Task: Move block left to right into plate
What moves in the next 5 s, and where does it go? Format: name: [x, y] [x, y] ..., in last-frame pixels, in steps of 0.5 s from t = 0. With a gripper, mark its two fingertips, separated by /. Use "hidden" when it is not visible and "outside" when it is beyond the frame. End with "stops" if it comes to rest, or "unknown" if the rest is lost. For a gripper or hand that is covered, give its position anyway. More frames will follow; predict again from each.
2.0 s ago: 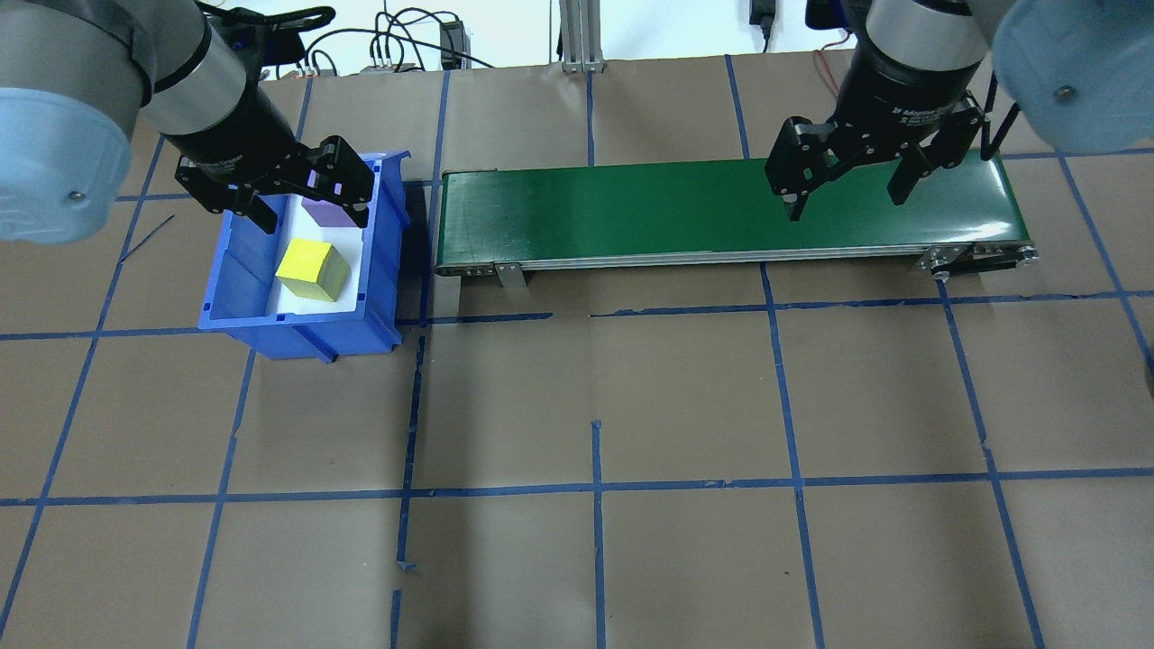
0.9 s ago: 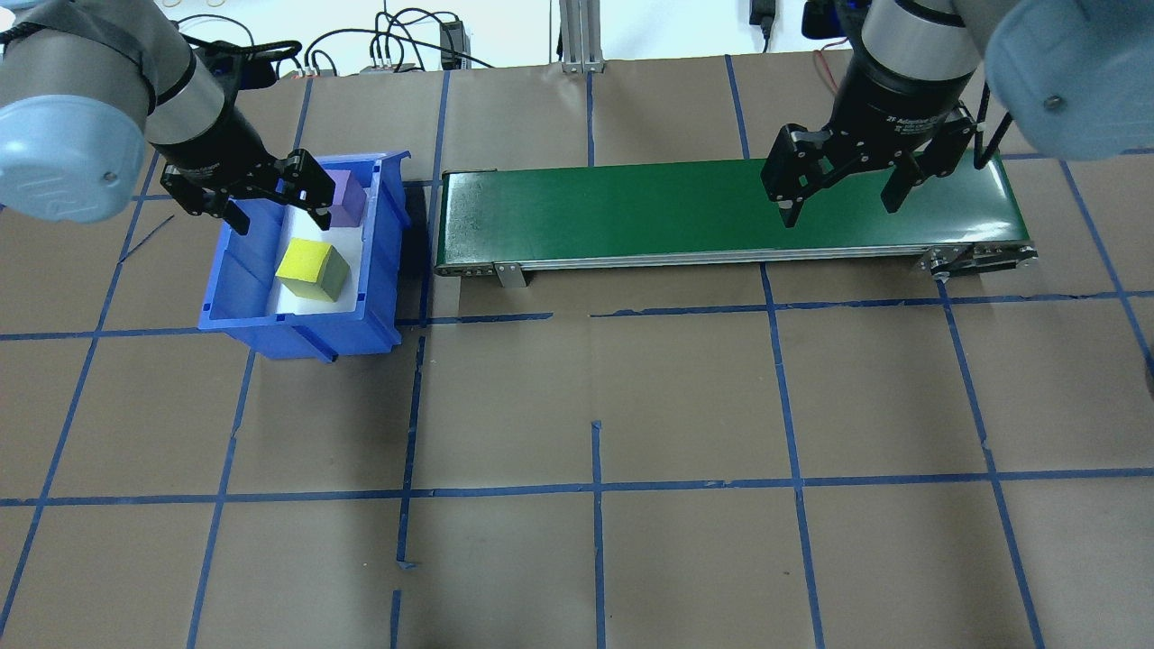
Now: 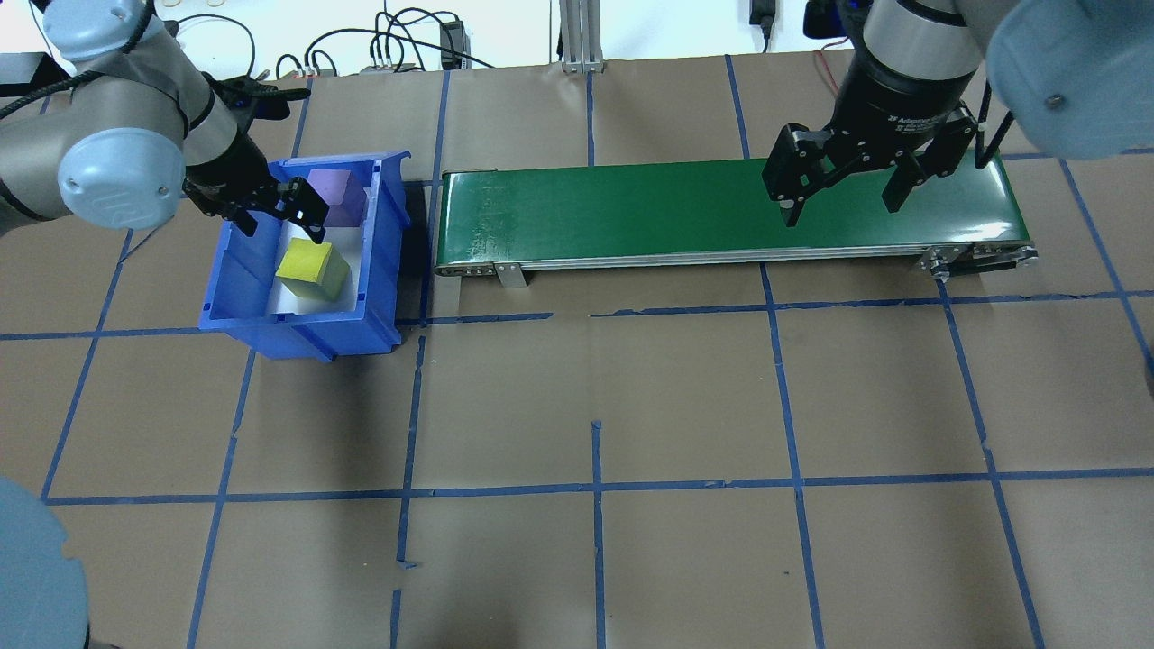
yellow block: [312, 270] [312, 270] [312, 270] [312, 270] [291, 242] [264, 205] [373, 236] [443, 221] [474, 199] [494, 197] [515, 195]
robot's left gripper: [260, 233]/[321, 243] [268, 241]/[326, 254] [284, 254]/[336, 265] [308, 264]/[330, 268] [289, 233]/[312, 239] [247, 186]/[275, 194] [367, 223]/[394, 227] [446, 210]/[471, 212] [440, 178]/[503, 184] [438, 170]/[502, 175] [364, 146]/[431, 152]

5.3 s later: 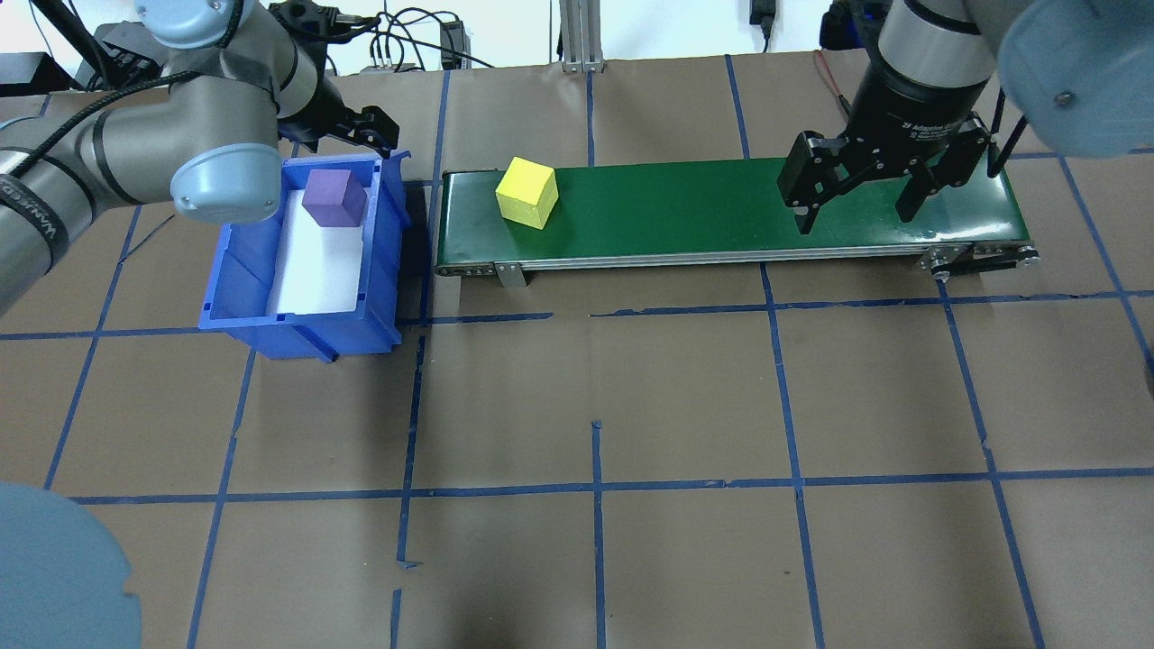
yellow block: [526, 193] [550, 191] [570, 191] [598, 190] [614, 189] [644, 188] [673, 187] [698, 186] [722, 185] [748, 184] [773, 183]
purple block: [334, 198] [334, 198] [334, 198] [334, 198] [334, 198] [334, 198] [332, 199] [328, 196] [307, 162] [318, 128] [379, 134]
robot's left gripper: [319, 147]/[386, 152] [308, 173]/[371, 180] [286, 179]/[348, 188] [296, 187]/[355, 195] [301, 186]/[358, 193] [295, 183]/[351, 192] [306, 187]/[348, 193] [316, 191]/[343, 195] [286, 149]/[316, 154] [291, 105]/[325, 112] [364, 123]/[398, 129]
robot's right gripper: [804, 226]/[898, 216] [817, 223]/[911, 214] [821, 221]/[916, 214] [822, 220]/[917, 214] [822, 219]/[917, 213] [821, 220]/[915, 214] [858, 182]/[950, 183] [825, 179]/[899, 188] [798, 159]/[859, 176] [785, 148]/[838, 172] [786, 147]/[835, 173]

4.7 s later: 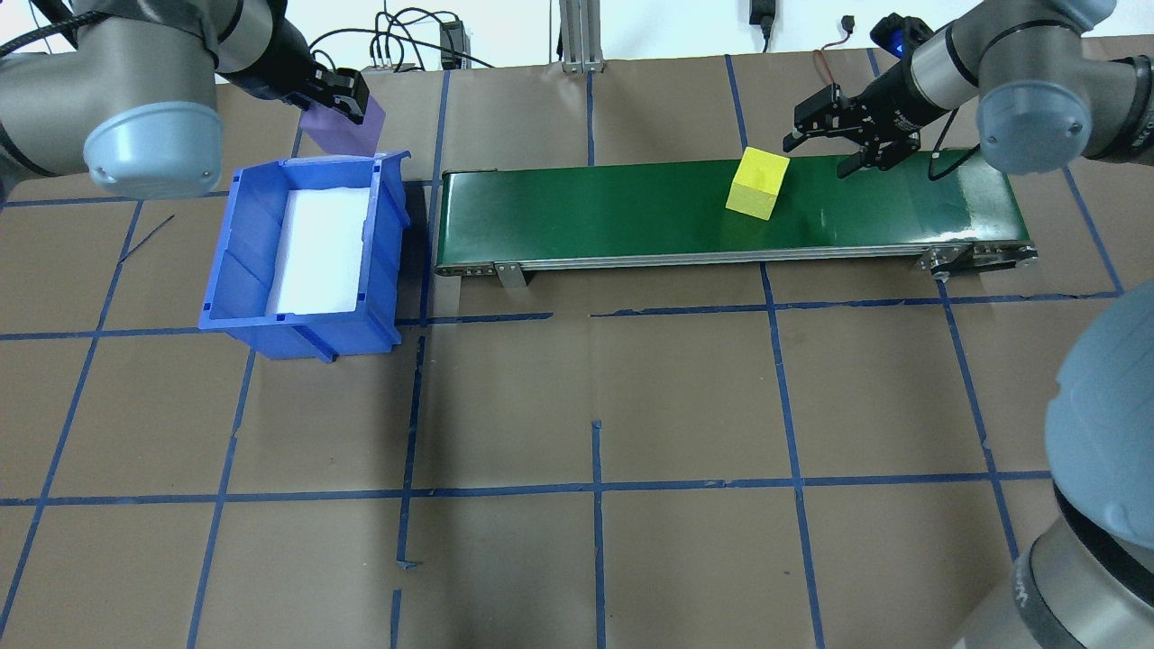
yellow block: [757, 184] [783, 182] [804, 182] [838, 184] [900, 184] [1008, 194] hidden hidden hidden hidden hidden
purple block: [343, 124] [401, 140] [443, 156] [462, 169] [479, 181] [498, 182] [519, 180] [544, 180] [571, 178] [596, 177] [620, 176]
robot's left gripper: [322, 110]/[357, 116] [386, 127]/[419, 133] [433, 145]/[464, 150] [434, 152]/[491, 159] [429, 160]/[493, 164] [388, 158]/[461, 161] [309, 181]/[392, 183] [292, 191]/[378, 194] stops
robot's right gripper: [786, 147]/[836, 172] [786, 150]/[834, 176] [787, 150]/[835, 176] [809, 170]/[844, 186] [877, 177]/[891, 180] [1007, 189]/[1022, 188] outside outside outside outside outside

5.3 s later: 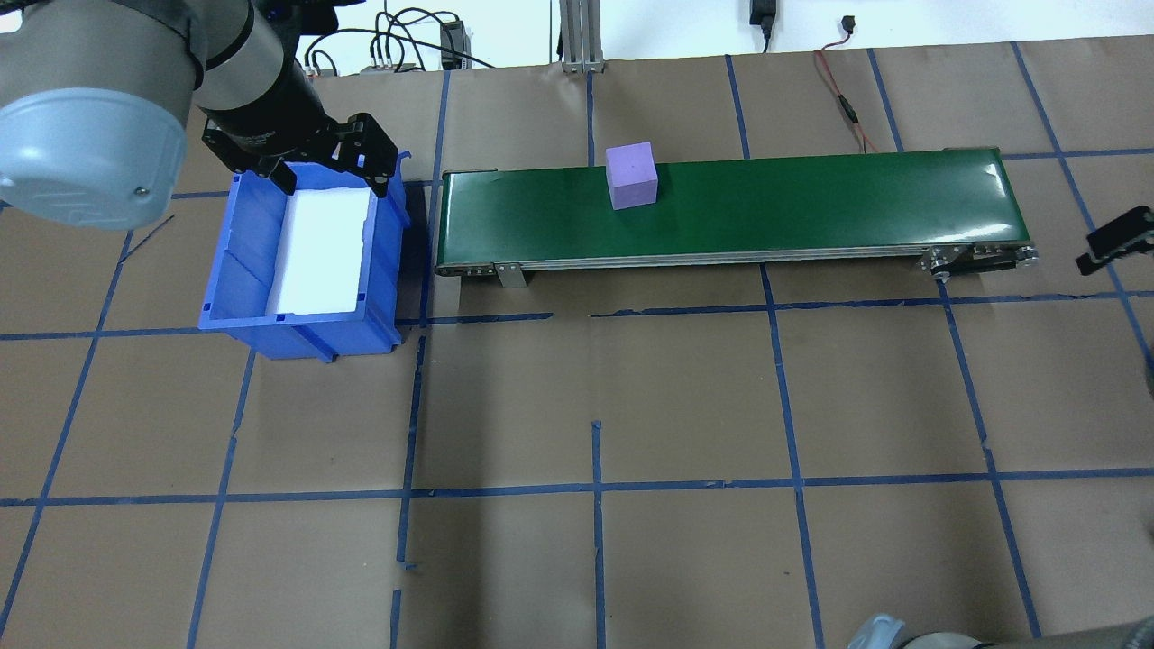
purple block: [631, 175] [647, 175] [674, 174] [701, 172] [724, 171] [747, 171] [772, 169] [791, 169] [820, 169] [838, 169] [857, 172]
robot's right gripper: [1085, 268]/outside [922, 189]/[982, 198] [856, 146]/[908, 170] [832, 144]/[880, 171] [824, 160]/[870, 184] [824, 153]/[870, 176] [825, 136]/[869, 161] [824, 135]/[868, 160] [822, 135]/[867, 158] [821, 139]/[866, 161] [837, 159]/[862, 169]

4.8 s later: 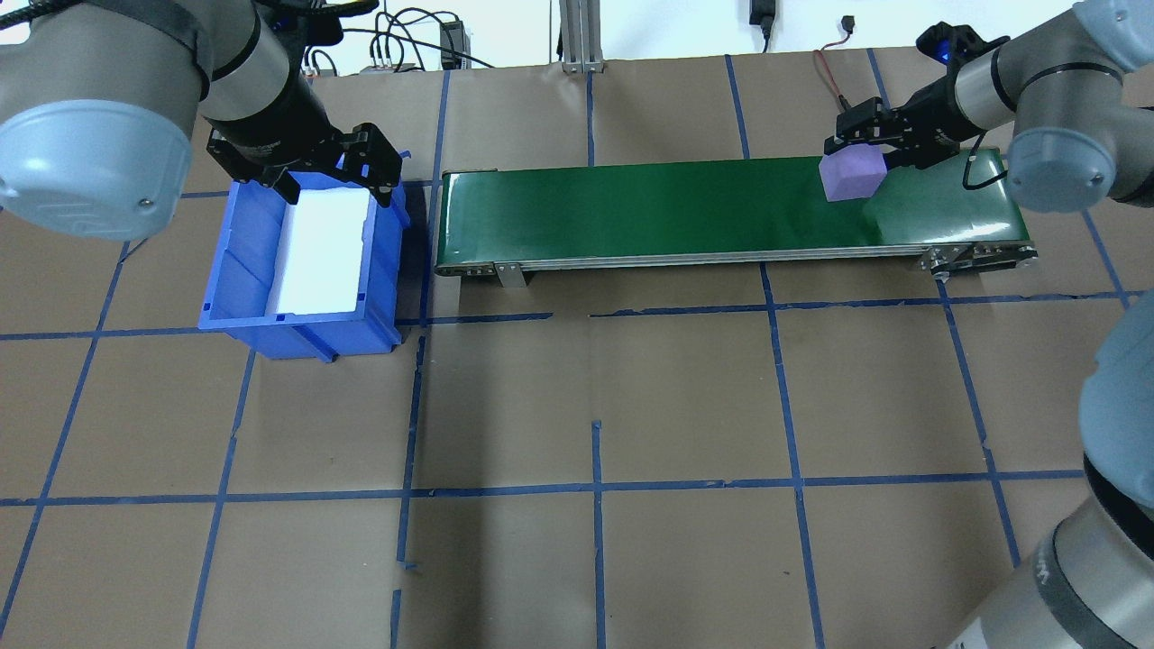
purple block: [853, 171] [866, 173] [925, 162] [1098, 203] hidden hidden hidden hidden hidden hidden hidden
robot's right gripper: [828, 151]/[867, 167] [851, 167]/[867, 171] [898, 154]/[915, 154] [1098, 196]/[1118, 193] outside outside outside outside [1043, 290]/[1121, 294] [893, 238]/[984, 236] [765, 205]/[865, 191]

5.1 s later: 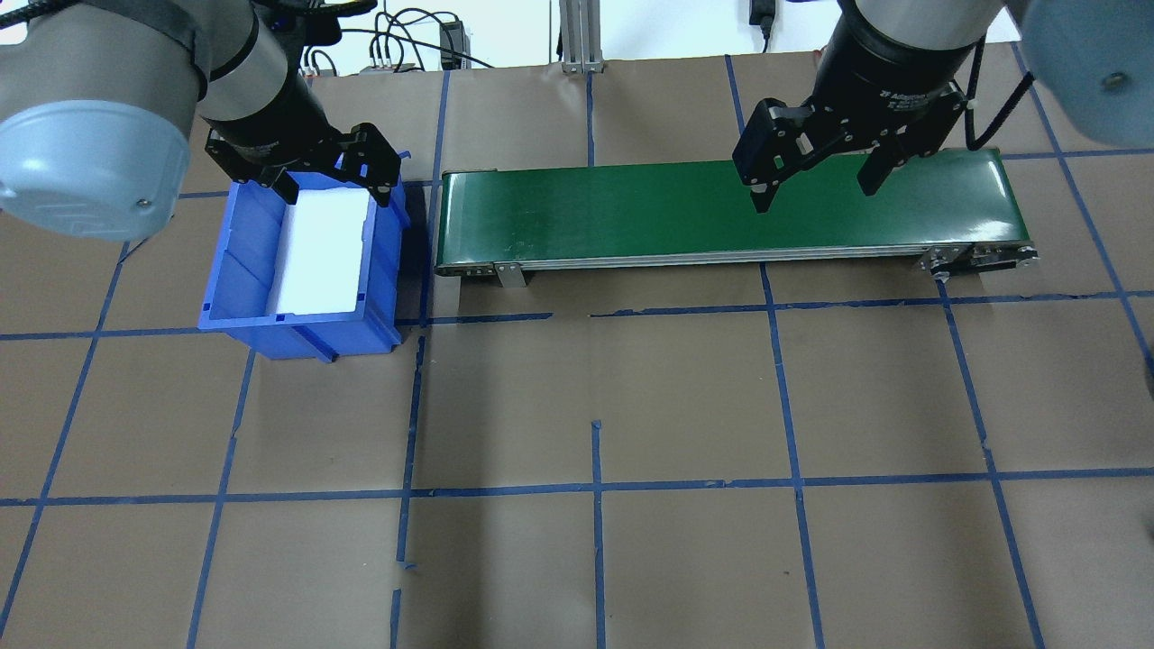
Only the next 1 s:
robot's right gripper: [765, 201]/[865, 184] [781, 188]/[881, 167] [811, 189]/[911, 173]

